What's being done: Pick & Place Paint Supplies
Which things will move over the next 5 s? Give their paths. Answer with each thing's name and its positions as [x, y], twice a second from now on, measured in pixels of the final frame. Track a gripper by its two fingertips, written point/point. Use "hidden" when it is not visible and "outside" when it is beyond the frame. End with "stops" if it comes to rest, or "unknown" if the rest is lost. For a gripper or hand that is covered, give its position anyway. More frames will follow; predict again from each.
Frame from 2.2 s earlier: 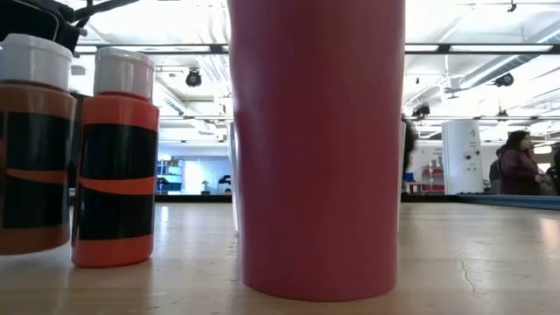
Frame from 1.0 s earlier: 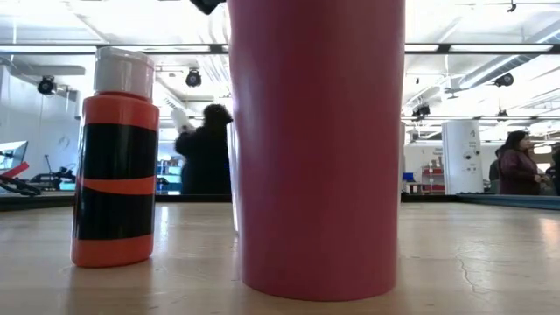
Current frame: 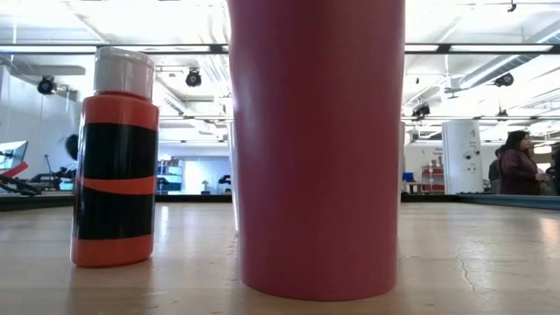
robot's left gripper: outside outside outside outside outside outside [285, 2]/outside [240, 12]/outside [222, 8]/outside stops
robot's right gripper: outside outside outside outside outside outside outside outside outside outside outside/[318, 6]

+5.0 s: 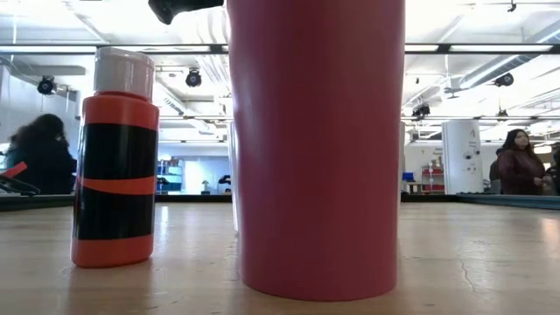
robot's left gripper: [221, 4]/outside [221, 4]/outside [221, 3]/outside [221, 3]/outside [221, 3]/outside [221, 3]/outside [221, 3]/outside [213, 4]/outside [165, 26]/outside [131, 58]/[97, 21] [91, 75]/outside
robot's right gripper: outside/[318, 6] [317, 27]/[321, 38] [322, 55]/[326, 64] [327, 81]/[331, 89] [333, 92]/[336, 101] [337, 100]/[340, 107] [337, 93]/[341, 105] [395, 41]/[392, 54] [419, 52]/[418, 56] [427, 67]/[427, 70] [427, 66]/[426, 71]

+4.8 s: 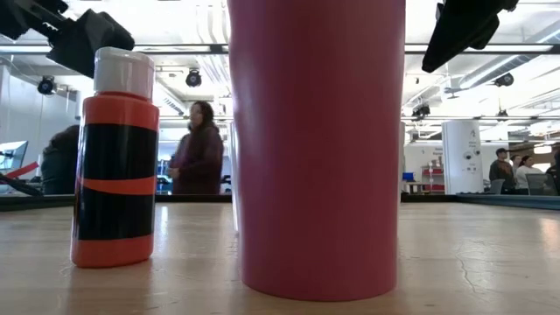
orange paint bottle: [117, 161] [117, 161] [117, 161] [117, 161] [117, 161] [118, 160] [119, 145] [109, 79] [122, 33] [142, 23] [180, 13]
robot's left gripper: [102, 72]/[29, 32] [90, 86]/outside [76, 181]/outside [87, 200]/outside [137, 212]/[8, 231] [193, 221]/[98, 243] [146, 239]/[101, 247] [134, 132]/[99, 127] [142, 95]/[118, 87] [146, 94]/[124, 86] [193, 69]/[181, 58]
robot's right gripper: [427, 66]/[427, 70] [423, 67]/[423, 73] [419, 69]/[420, 77] [420, 68]/[420, 78] [420, 70]/[420, 77] [422, 69]/[421, 79] [421, 70]/[420, 78] [419, 69]/[419, 76] [362, 19]/[362, 30] [334, 54]/[335, 66] outside

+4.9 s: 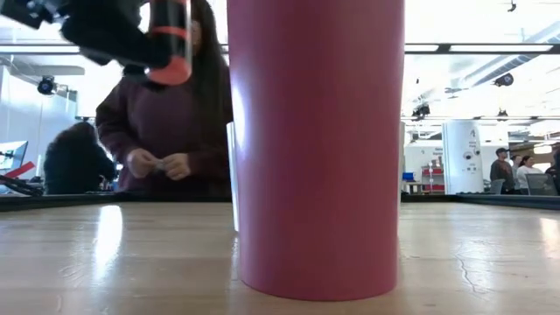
orange paint bottle: [170, 17] [206, 5] [223, 4] [234, 2] hidden hidden hidden hidden hidden hidden hidden
robot's left gripper: [183, 76]/[170, 65] [221, 48]/[214, 38] [233, 49]/[227, 41] [251, 47]/[246, 41] [253, 50]/[248, 43] [240, 64]/[227, 52] [212, 55]/[205, 43] [202, 43]/[197, 29] [203, 34]/[199, 19] [204, 32]/[201, 16] [209, 23]/[206, 7]
robot's right gripper: outside outside outside outside outside outside outside outside outside outside outside/[309, 5]

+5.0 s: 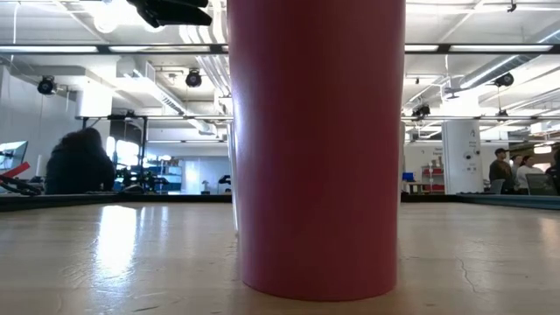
robot's left gripper: [209, 23]/[206, 7] [209, 23]/[206, 6] [209, 22]/[206, 6] [209, 22]/[206, 5] [209, 22]/[206, 5] [209, 21]/[206, 5] [209, 22]/[206, 5] [209, 20]/[204, 1] [159, 42]/[144, 16] [23, 87]/outside outside
robot's right gripper: outside/[309, 5] [305, 9]/[306, 23] [295, 44]/[296, 55] [300, 58]/[301, 68] [309, 81]/[310, 91] [312, 84]/[312, 94] [321, 97]/[320, 105] [324, 98]/[322, 109] [321, 42]/[319, 59] [350, 62]/[348, 72] [349, 61]/[346, 73]

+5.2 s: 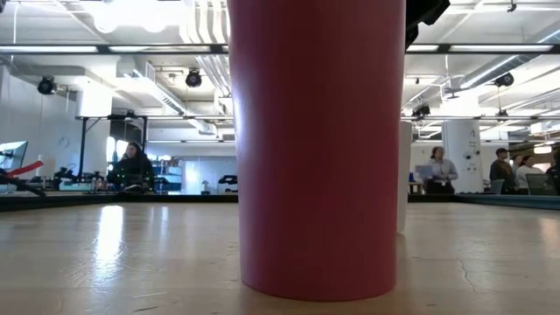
robot's left gripper: outside outside outside outside outside outside outside outside outside [16, 47]/outside outside
robot's right gripper: [348, 62]/[346, 73] [347, 64]/[345, 74] [345, 64]/[344, 76] [340, 62]/[341, 75] [340, 49]/[343, 60] [338, 42]/[343, 53] [337, 40]/[341, 50] [337, 39]/[342, 50] [327, 27]/[332, 40] outside outside

